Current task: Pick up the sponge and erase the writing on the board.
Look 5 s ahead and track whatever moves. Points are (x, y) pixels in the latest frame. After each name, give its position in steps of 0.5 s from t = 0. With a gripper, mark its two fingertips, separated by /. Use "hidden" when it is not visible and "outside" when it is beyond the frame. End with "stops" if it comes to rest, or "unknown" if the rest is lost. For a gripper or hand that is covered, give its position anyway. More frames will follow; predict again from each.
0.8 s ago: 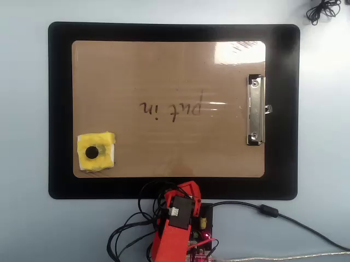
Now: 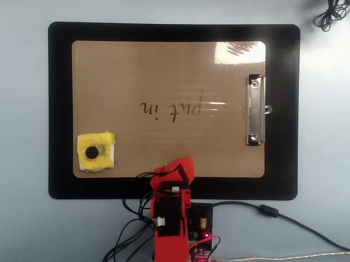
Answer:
yellow sponge with black knob: (96, 152) (96, 152) (96, 152) (96, 152) (95, 151) (96, 150) (125, 137) (184, 116) (195, 122) (199, 123) (195, 132)
red robot gripper: (176, 169)/(185, 165) (108, 154)/(124, 143) (69, 148)/(89, 131) (74, 152)/(92, 135) (77, 153)/(91, 136) (84, 152)/(96, 139) (115, 133)/(129, 126) (175, 106)/(189, 105) (192, 109)/(202, 111) (198, 109)/(208, 112) (194, 119)/(203, 121)

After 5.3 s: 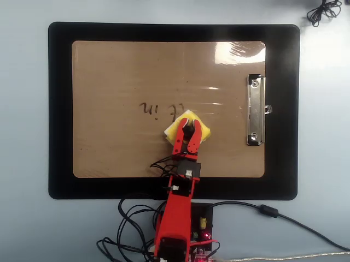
yellow sponge with black knob: (188, 132) (179, 108) (172, 124) (165, 137) (156, 131) (134, 133) (105, 144) (93, 150) stops
red robot gripper: (185, 118)/(195, 120) (176, 95)/(186, 96) (168, 111)/(178, 111) (160, 123)/(169, 122) (150, 117)/(159, 116) (124, 120)/(134, 118) (90, 133)/(100, 129) (76, 142)/(86, 135) (90, 153)/(101, 146) (127, 172)/(135, 168) (163, 192)/(170, 190)

